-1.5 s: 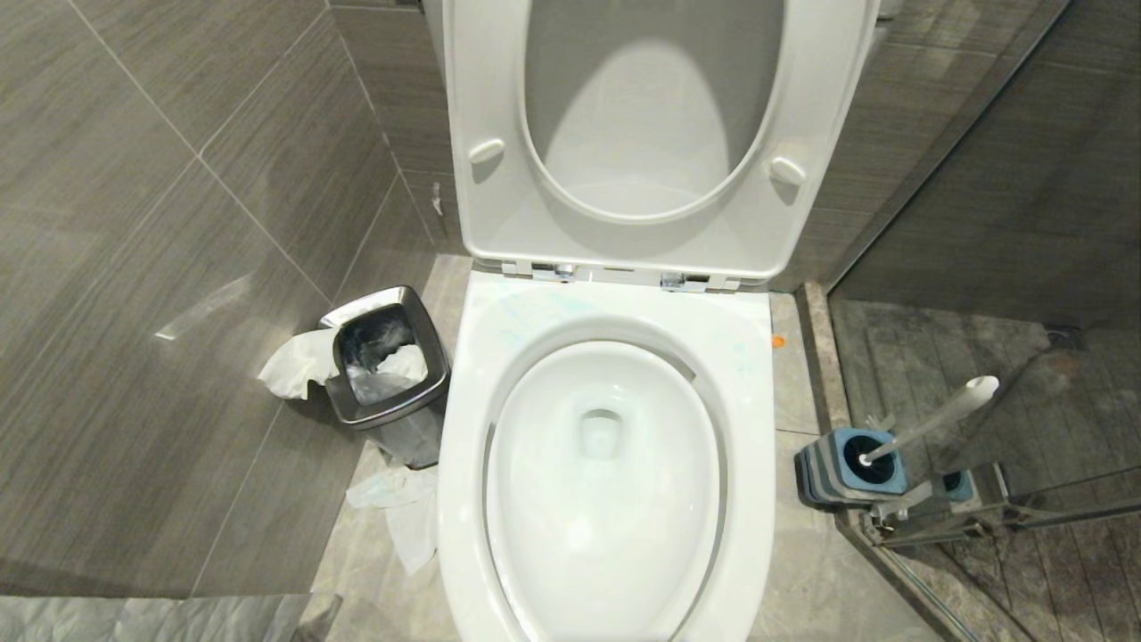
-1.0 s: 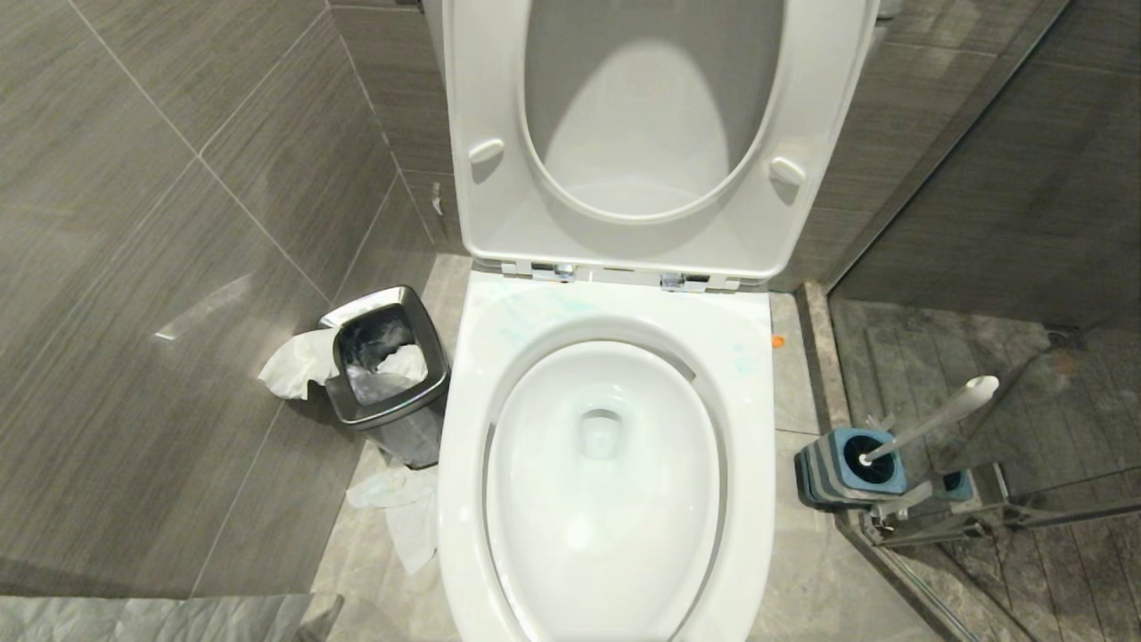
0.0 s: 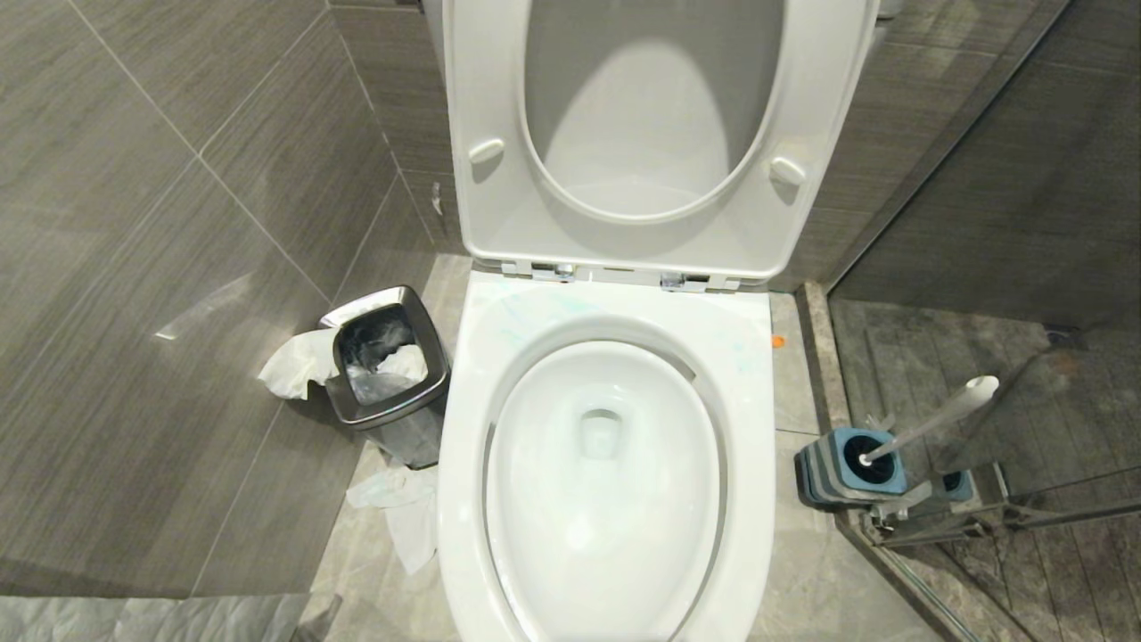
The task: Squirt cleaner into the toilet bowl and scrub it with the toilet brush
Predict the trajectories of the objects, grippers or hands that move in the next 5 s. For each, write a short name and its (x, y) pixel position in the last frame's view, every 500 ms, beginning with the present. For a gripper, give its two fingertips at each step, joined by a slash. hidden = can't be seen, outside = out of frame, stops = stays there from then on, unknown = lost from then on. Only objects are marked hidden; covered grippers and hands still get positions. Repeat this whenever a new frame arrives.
robot's right gripper: outside outside outside outside outside (1045, 407)/(1047, 407) (887, 400)/(888, 400) (860, 414)/(861, 414) (853, 416)/(854, 416) stops

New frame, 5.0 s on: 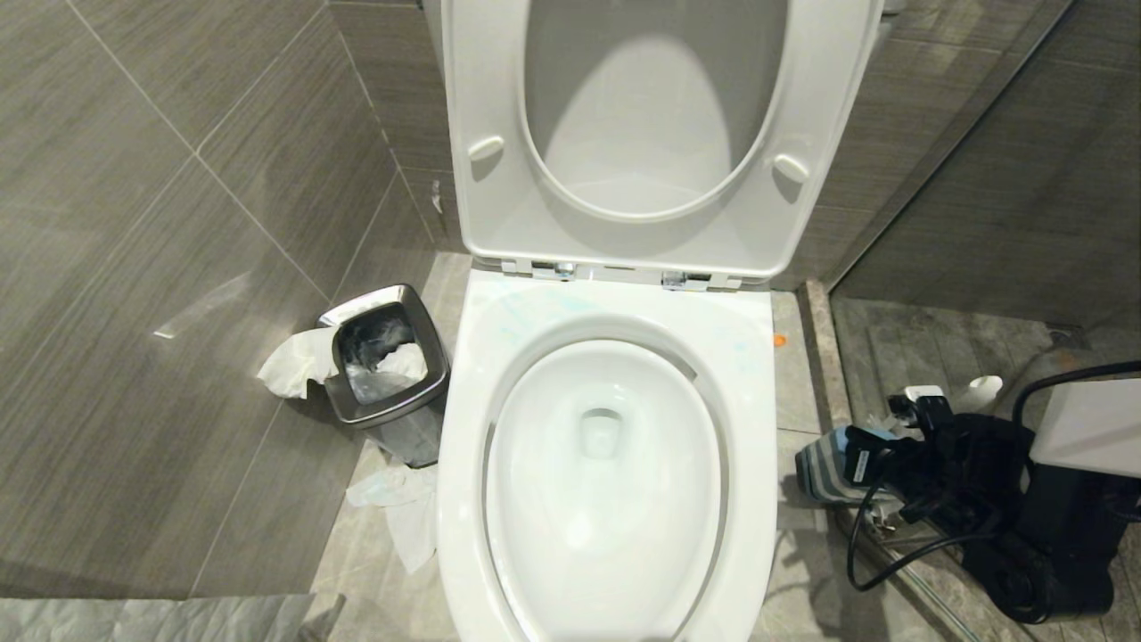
robot's right gripper: (847, 416)/(848, 416) (846, 411)/(847, 411) (845, 411)/(846, 411) (843, 405)/(845, 405) (832, 398)/(833, 398) (830, 379)/(831, 379) (829, 374)/(830, 374) (811, 376)/(831, 373) (782, 336)/(827, 329) (756, 323)/(810, 312) (750, 299)/(807, 288)

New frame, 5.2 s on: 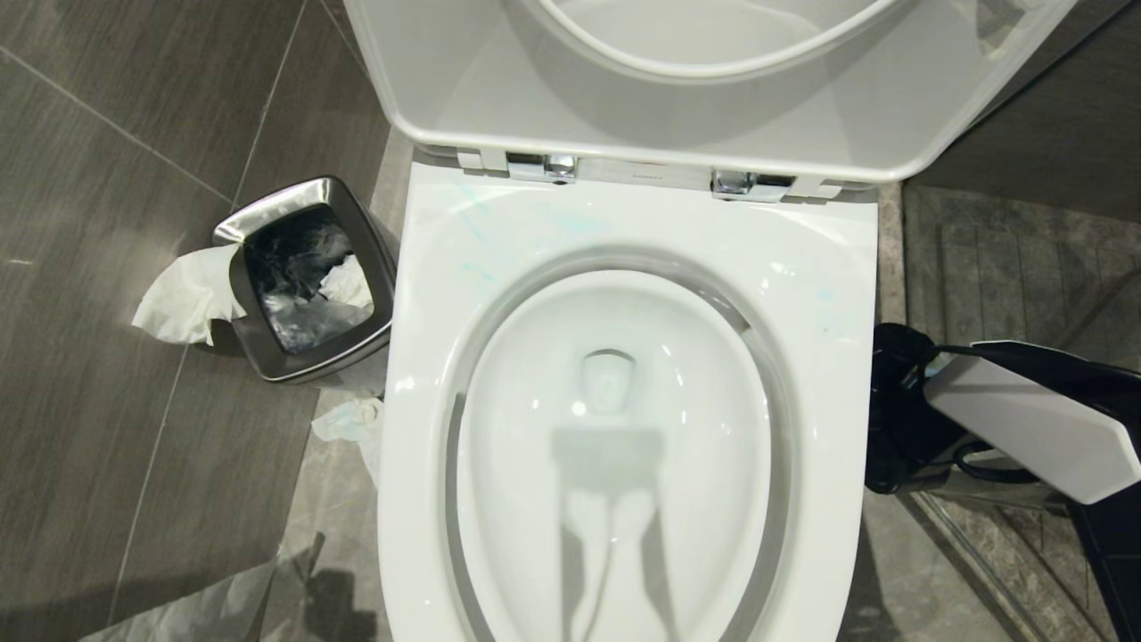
robot's right gripper: (744, 291)/(802, 279) (738, 278)/(798, 264) (736, 270)/(797, 255) (735, 257)/(797, 242) (731, 262)/(792, 246) (730, 253)/(791, 237) (728, 253)/(789, 237) (732, 248)/(784, 234) (744, 243)/(776, 235) (758, 251)/(791, 242) (807, 222)/(844, 213)

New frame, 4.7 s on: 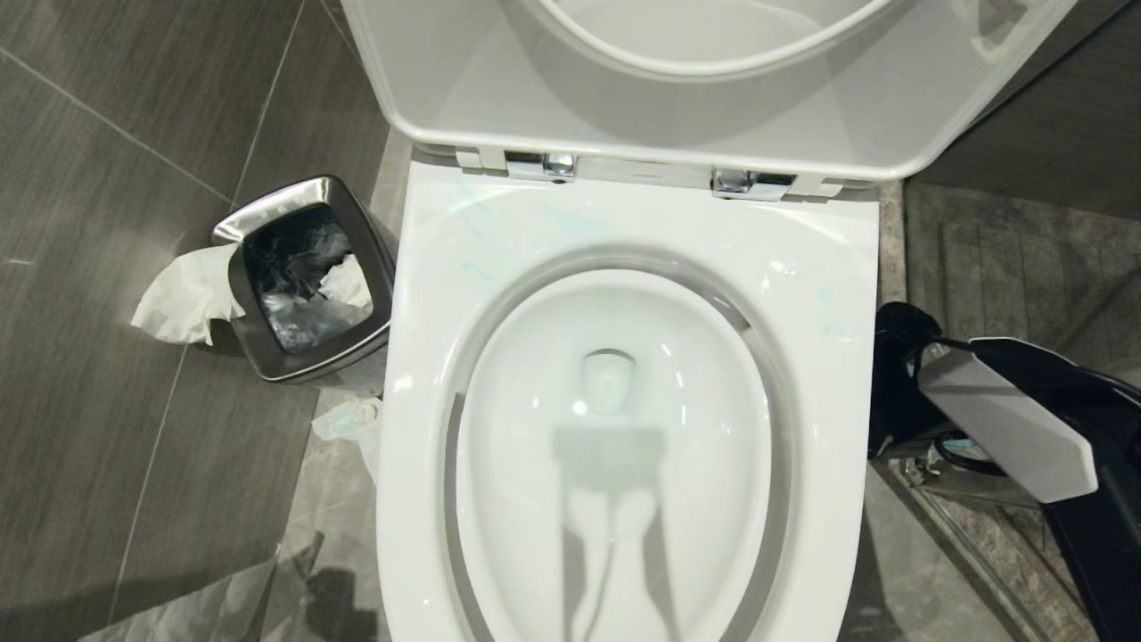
white cleaner bottle with orange cap: hidden (859, 243) (923, 197) (988, 164) (1033, 146) (1045, 165) (1045, 199) (1045, 232) (1031, 253) (1004, 238) (910, 217)
robot's right gripper: (768, 248)/(801, 240) (822, 214)/(860, 205) (877, 170)/(923, 161) (960, 125)/(1017, 117) (1037, 78)/(1102, 72) (1052, 94)/(1118, 88) (1032, 143)/(1097, 137) (1035, 180)/(1098, 173) (1010, 204)/(1070, 197) (957, 211)/(1022, 199) (866, 186)/(928, 171)

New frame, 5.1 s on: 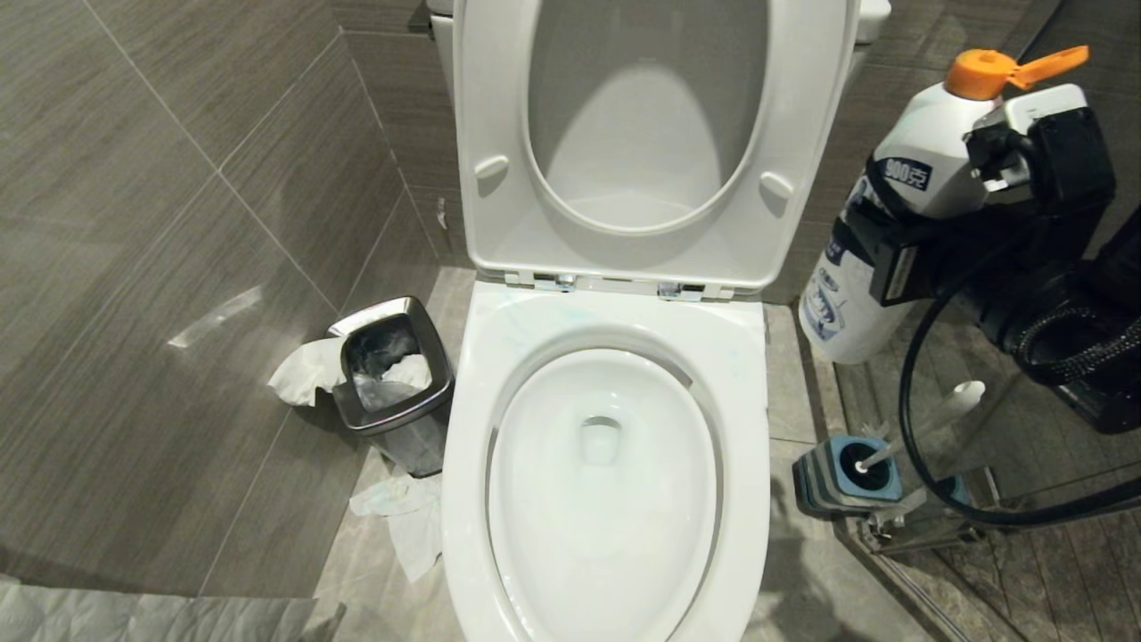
white cleaner bottle with orange cap: (897, 214) (847, 237) (827, 251) (836, 258) (833, 263) (833, 236) (836, 222) (848, 218) (859, 189) (856, 152) (827, 153)
robot's right gripper: (849, 187)/(910, 172) (762, 208)/(816, 192) (779, 232)/(834, 208) (780, 240)/(829, 194) (785, 262)/(825, 204) (787, 246)/(815, 181) (786, 224)/(797, 157) (808, 226)/(805, 163) (821, 206)/(805, 146) (817, 169)/(797, 111) (796, 177)/(773, 119)

